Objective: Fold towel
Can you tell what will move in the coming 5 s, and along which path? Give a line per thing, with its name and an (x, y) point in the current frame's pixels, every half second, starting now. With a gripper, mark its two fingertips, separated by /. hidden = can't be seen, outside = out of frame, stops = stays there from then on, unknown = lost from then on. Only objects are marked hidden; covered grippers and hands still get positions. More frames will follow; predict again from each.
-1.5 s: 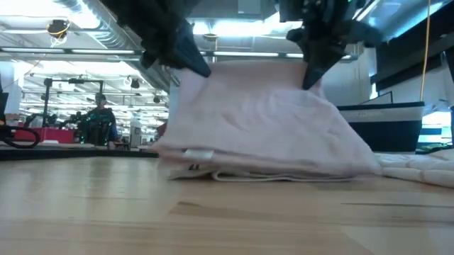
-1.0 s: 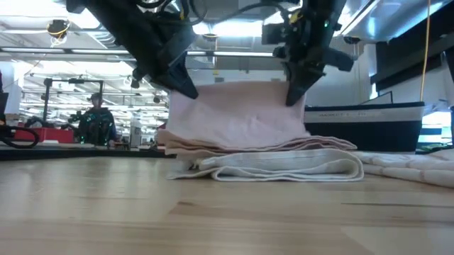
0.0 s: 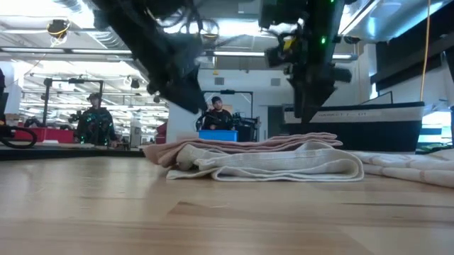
pink towel: (238, 147) (231, 148) (225, 149) (223, 149) (223, 149) (223, 149) (223, 149) (222, 149) (216, 149) (211, 149) hidden
cream towel: (270, 164) (262, 164) (255, 165) (253, 165) (253, 165) (253, 165) (253, 165) (250, 165) (240, 164) (228, 164) hidden
white towel with red checks: (422, 167) (422, 167) (422, 167) (422, 167) (427, 171) (434, 173) (441, 174) (426, 188) (409, 198) (365, 196) (301, 183)
robot's left gripper: (195, 114)/(203, 112) (189, 153)/(193, 154) (173, 148)/(175, 152) (173, 138)/(174, 140) (173, 138)/(174, 139) (166, 115)/(166, 113) (231, 77)/(237, 53) (287, 122)/(316, 86) (280, 192)/(325, 149) (269, 202)/(311, 167) (276, 193)/(279, 190)
robot's right gripper: (304, 117)/(297, 112) (290, 143)/(283, 140) (318, 95)/(309, 100) (384, 141)/(372, 139) (401, 156)/(385, 162) (415, 146)/(383, 153) outside/(434, 141) outside outside/(429, 208) (368, 171)/(357, 181) (393, 157)/(367, 176)

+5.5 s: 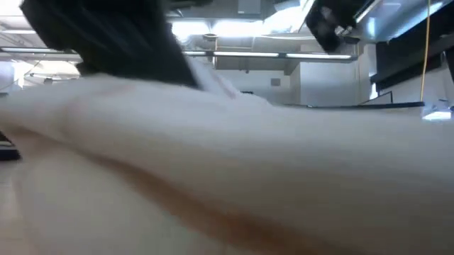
white towel with red checks: (238, 170) (236, 172) (235, 175) (234, 174) (234, 180) (231, 183) (207, 137) (202, 116) (210, 111) (217, 110) (218, 121)
robot's left gripper: (196, 122)/(197, 119) (146, 103)/(142, 99) (155, 108)/(151, 106) (150, 120)/(147, 119) (112, 160)/(98, 155) (74, 191)/(58, 190) (104, 52)/(103, 51) (152, 63)/(152, 63) (174, 34)/(174, 34) (185, 76)/(185, 76) (194, 115)/(194, 115)
robot's right gripper: outside (224, 21)/(219, 37) (221, 78)/(206, 88) (224, 88)/(222, 89) (244, 102)/(243, 102) (251, 110)/(250, 110) (243, 36)/(243, 37) (248, 33)/(248, 33) (257, 41)/(258, 41) (265, 83)/(266, 82) (270, 111)/(273, 109)

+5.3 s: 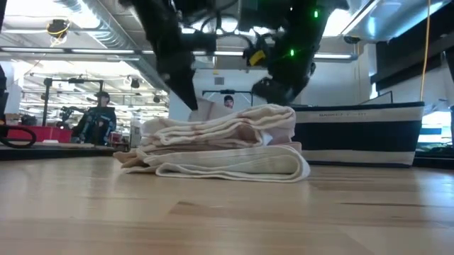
robot's left gripper: (194, 108)/(195, 110) (167, 42)/(164, 38) (131, 6)/outside (108, 14)/(107, 13) (113, 40)/(113, 40) (102, 37)/(101, 36) (100, 45)/(100, 44) (107, 49)/(107, 48) (110, 63)/(109, 62) (104, 81)/(104, 81) (104, 82)/(104, 81)
robot's right gripper: (269, 115)/(276, 107) (286, 58)/(290, 53) (314, 10)/(308, 24) (341, 13)/(340, 15) (339, 33)/(335, 37) (355, 43)/(352, 47) (365, 48)/(362, 52) (369, 48)/(365, 51) stops

